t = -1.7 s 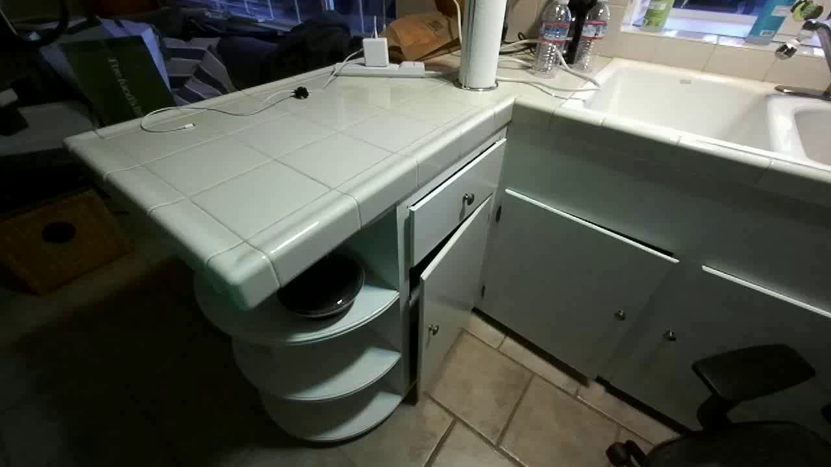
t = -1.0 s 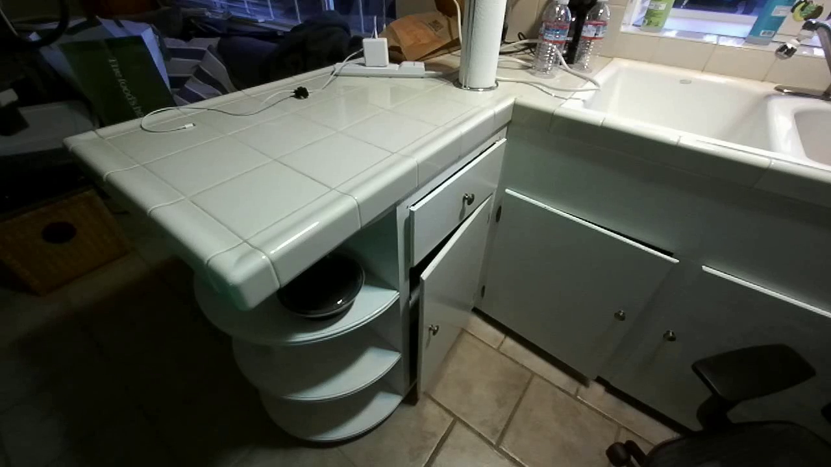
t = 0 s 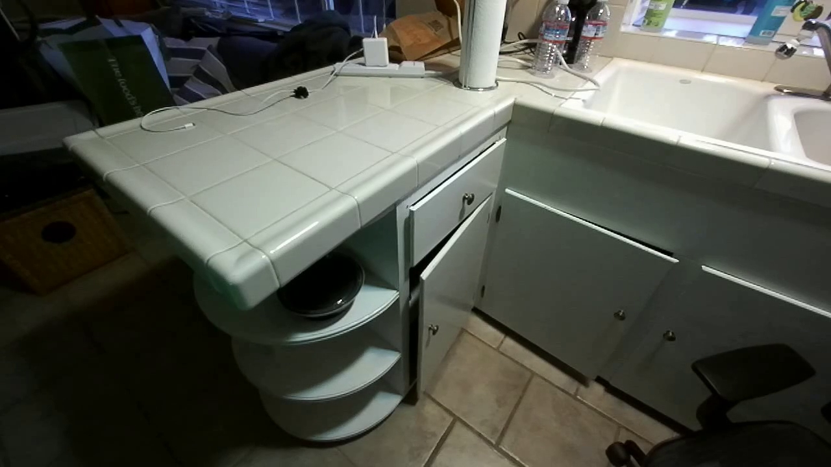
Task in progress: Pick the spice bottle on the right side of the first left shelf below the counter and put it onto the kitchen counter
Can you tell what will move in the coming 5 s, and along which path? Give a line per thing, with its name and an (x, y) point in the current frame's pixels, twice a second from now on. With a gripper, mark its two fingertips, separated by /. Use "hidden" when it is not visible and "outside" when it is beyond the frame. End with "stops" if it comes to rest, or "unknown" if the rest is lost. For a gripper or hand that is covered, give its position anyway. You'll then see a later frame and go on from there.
black robot gripper: outside outside outside outside (27, 185)/(17, 157) (56, 220)/(44, 190) (84, 254)/(71, 222) (110, 260)/(96, 229) (113, 259)/(100, 229) (115, 266)/(102, 237) (127, 278)/(114, 248)

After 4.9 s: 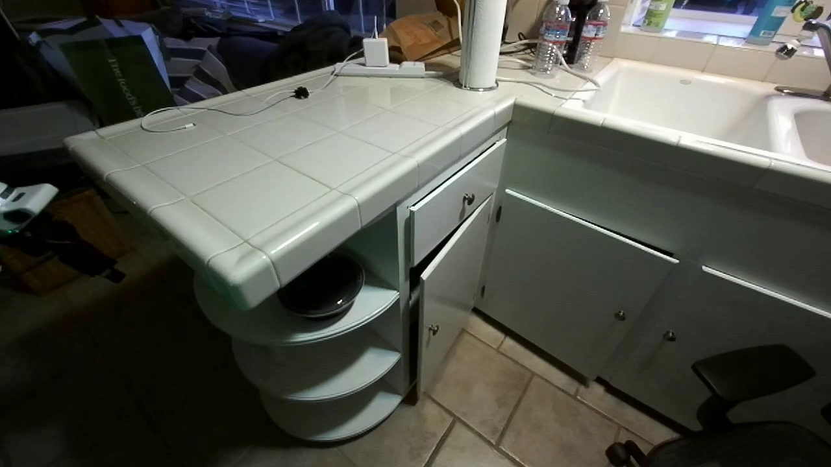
black robot gripper: (119, 279)/(106, 249) (147, 274)/(136, 244) (175, 269)/(166, 239) (179, 268)/(169, 239) (188, 266)/(178, 237) (199, 264)/(187, 236) (204, 262)/(190, 235) (205, 256)/(192, 239) (201, 256)/(191, 243) (178, 254)/(173, 241) (116, 244)/(111, 231)

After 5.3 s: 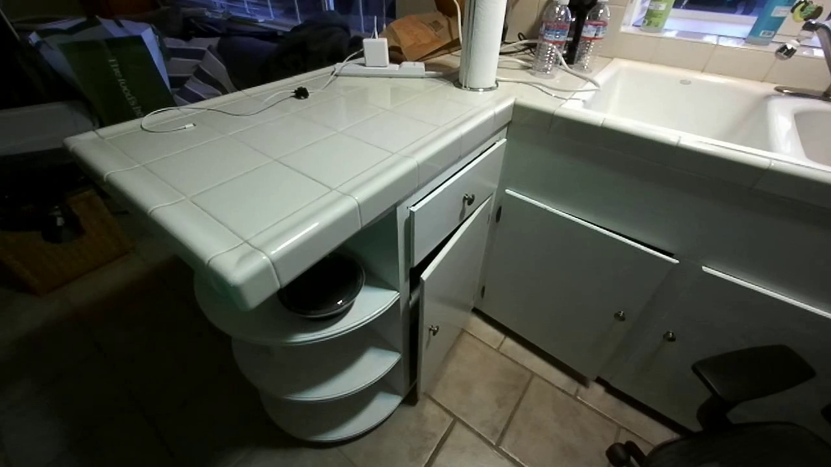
spice bottle with black lid: (58, 221) hidden hidden hidden (1, 119) (87, 138) (113, 130) (135, 121) (184, 105) (210, 108) (221, 117)
black robot gripper: (64, 230)/(58, 215) outside outside outside (1, 131)/(3, 115) (83, 147)/(88, 132) (108, 139)/(114, 125) (130, 129)/(135, 115) (180, 109)/(188, 98) (209, 115)/(214, 103) (219, 123)/(226, 112)

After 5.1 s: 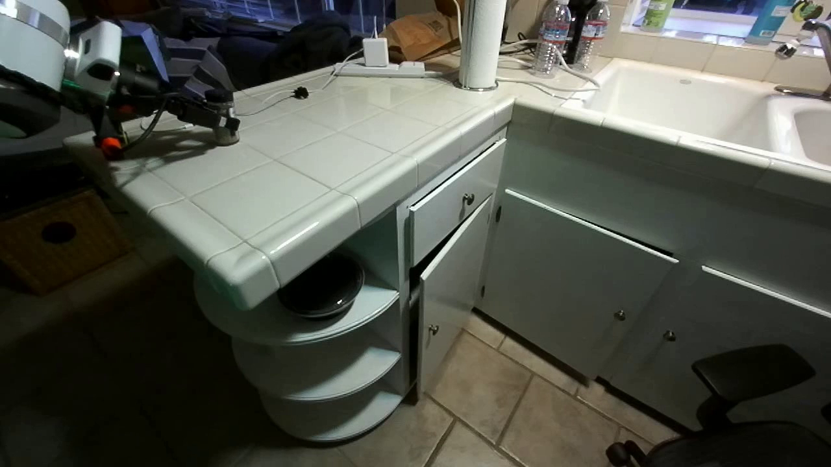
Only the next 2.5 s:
black robot gripper: (221, 125)/(227, 113) (217, 127)/(222, 111) (197, 137)/(188, 108) (127, 155)/(122, 119) (84, 157)/(81, 119) (55, 152)/(52, 113)

